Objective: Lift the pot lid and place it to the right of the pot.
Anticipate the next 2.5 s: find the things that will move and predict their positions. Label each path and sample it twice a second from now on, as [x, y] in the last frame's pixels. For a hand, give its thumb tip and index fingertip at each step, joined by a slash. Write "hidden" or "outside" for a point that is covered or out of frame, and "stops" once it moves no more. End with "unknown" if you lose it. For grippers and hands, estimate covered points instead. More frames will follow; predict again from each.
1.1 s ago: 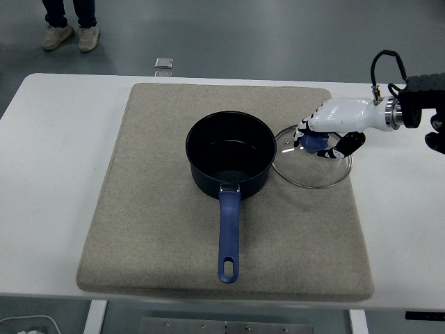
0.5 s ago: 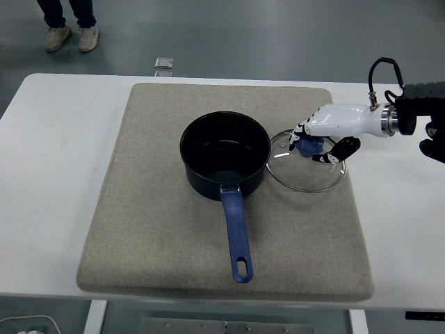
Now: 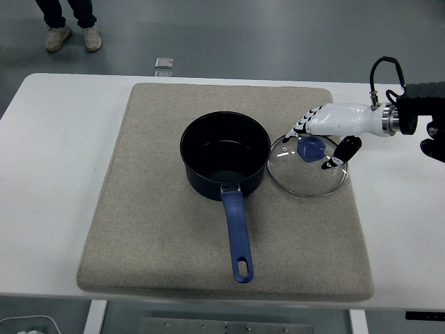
white and black robot hand: [323, 168]/[283, 141] [324, 113]/[283, 82] outside outside [342, 28]/[330, 19] [341, 36]/[330, 28]

